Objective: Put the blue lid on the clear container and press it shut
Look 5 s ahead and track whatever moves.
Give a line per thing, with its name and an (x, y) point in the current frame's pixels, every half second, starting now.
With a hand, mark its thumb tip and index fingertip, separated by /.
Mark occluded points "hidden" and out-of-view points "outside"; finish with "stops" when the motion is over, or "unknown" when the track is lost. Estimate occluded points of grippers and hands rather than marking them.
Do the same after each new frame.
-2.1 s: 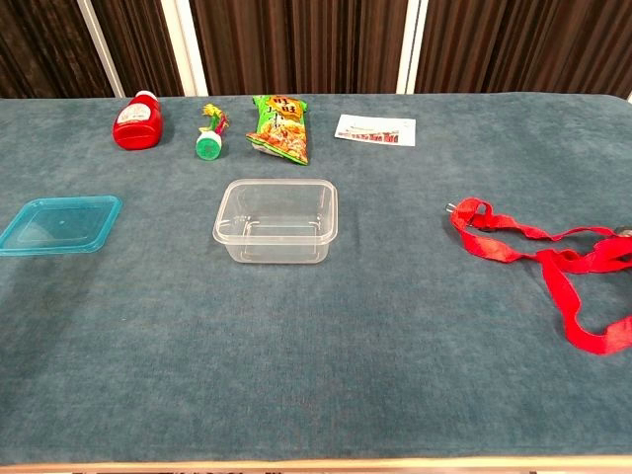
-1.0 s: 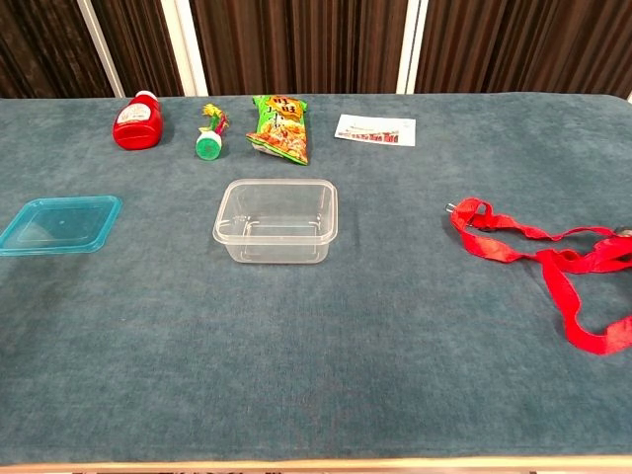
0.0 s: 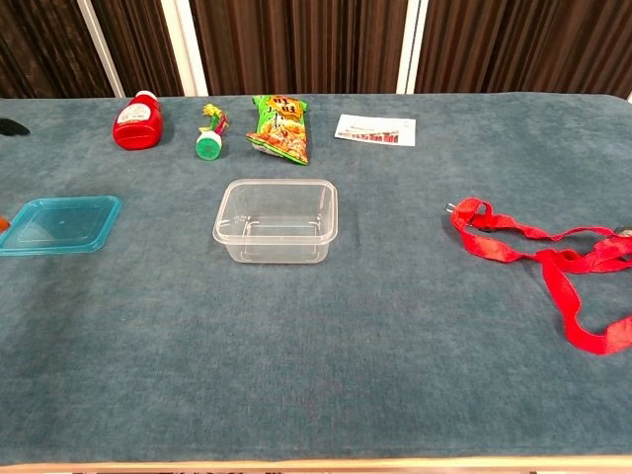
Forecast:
blue translucent lid: (60, 224) (60, 224) (60, 224) (60, 224) (61, 224) (66, 223) (67, 224) (67, 222) (66, 208) (109, 176) (187, 157)
five-fingered robot hand: (7, 226)/(28, 132) (41, 252)/(72, 166) (48, 258)/(83, 178) (51, 260)/(89, 184) (52, 259)/(93, 181) (56, 257)/(99, 180) (60, 258)/(101, 181) (62, 255)/(101, 180) (61, 240)/(98, 165) (98, 209)/(144, 133) (180, 190)/(222, 115)

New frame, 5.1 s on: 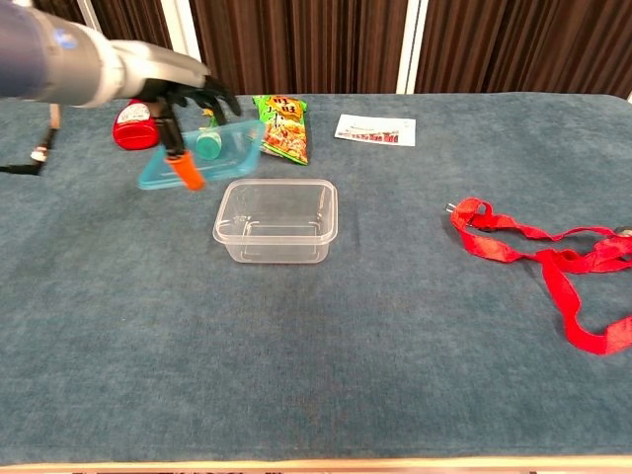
blue translucent lid: (203, 154) (266, 177) (279, 192) (283, 196) (280, 198) (273, 196) (270, 198) (269, 199) (272, 200) stops
five-fingered robot hand: (197, 187)/(239, 113) (264, 209)/(297, 137) (278, 226)/(310, 154) (282, 232)/(314, 160) (279, 234)/(310, 161) (271, 233)/(302, 160) (267, 235)/(299, 163) (268, 237)/(297, 163) (274, 239)/(298, 163) (277, 242)/(298, 166) (279, 242)/(300, 166)

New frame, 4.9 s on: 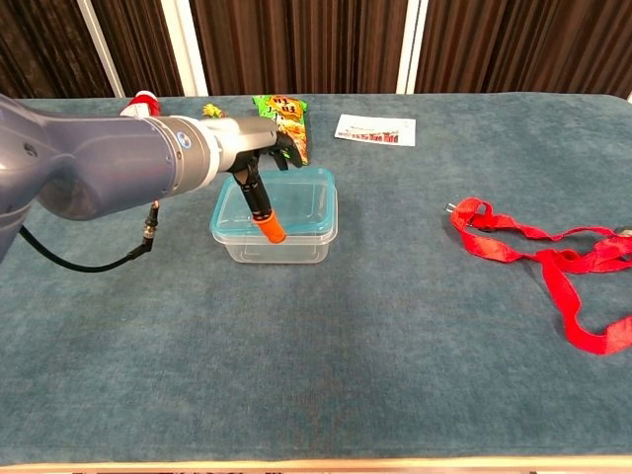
five-fingered robot hand: (278, 241)/(299, 165) (280, 244)/(300, 169) (282, 245)/(301, 171) (284, 249)/(303, 175) (285, 250)/(304, 175) (282, 251)/(304, 173) (275, 248)/(306, 165) (273, 228)/(309, 157) (280, 195)/(312, 158) (298, 161)/(305, 155) (313, 171)/(317, 167)

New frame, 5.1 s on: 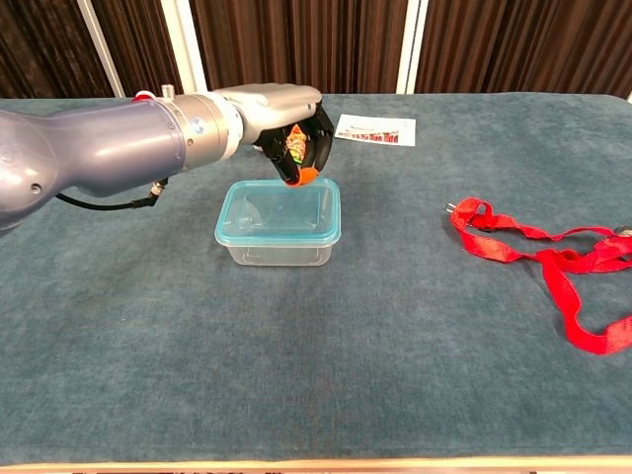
five-fingered robot hand: (316, 173)/(319, 170) (324, 187)/(326, 183) (330, 197)/(332, 192) (332, 201)/(333, 197) (333, 201)/(334, 197) (331, 201)/(331, 197) (329, 202)/(328, 199) (329, 186)/(329, 182) (325, 194)/(327, 190) (322, 216)/(325, 212) (331, 214)/(333, 210)

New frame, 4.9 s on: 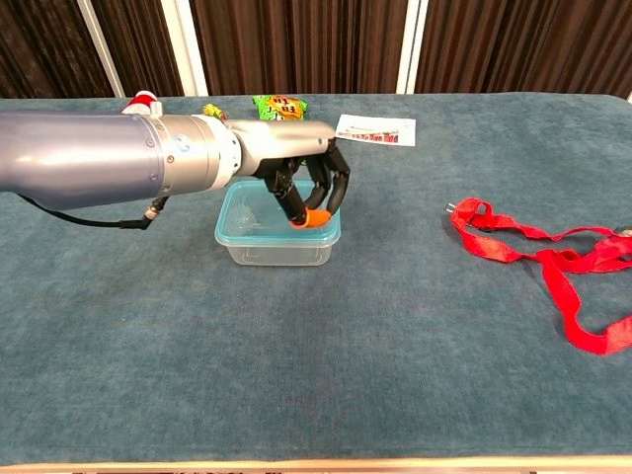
blue translucent lid: (278, 210) (278, 210) (278, 210) (278, 210) (278, 211) (278, 212) (277, 216) (275, 219) (273, 221) (270, 219) (267, 219)
five-fingered robot hand: (328, 216)/(330, 212) (340, 209)/(343, 205) (336, 214)/(339, 210) (331, 226)/(334, 221) (324, 236)/(327, 232) (330, 245)/(332, 241) (329, 250)/(332, 246) (329, 254)/(332, 250) (327, 255)/(330, 252) (324, 253)/(327, 250) (320, 255)/(323, 252)

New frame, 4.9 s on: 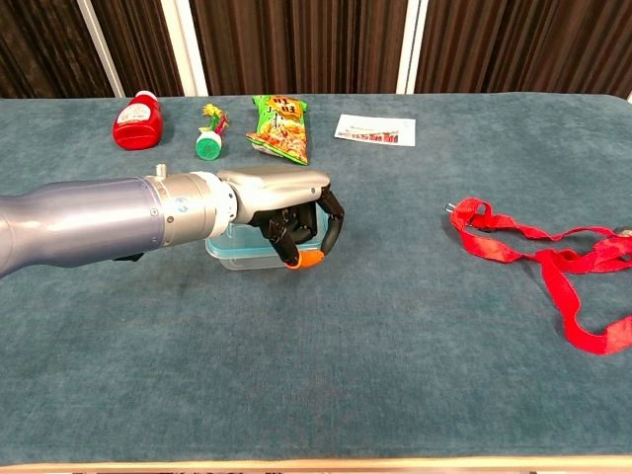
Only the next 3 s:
blue translucent lid: (268, 219) (261, 219) (256, 217) (255, 211) stops
clear plastic container: (269, 230) (262, 230) (257, 228) (255, 223) stops
five-fingered robot hand: (321, 255)/(324, 252) (316, 255)/(319, 252) (311, 245)/(314, 241) (312, 196)/(316, 192) (235, 152)/(256, 122) (73, 152)/(107, 67) outside

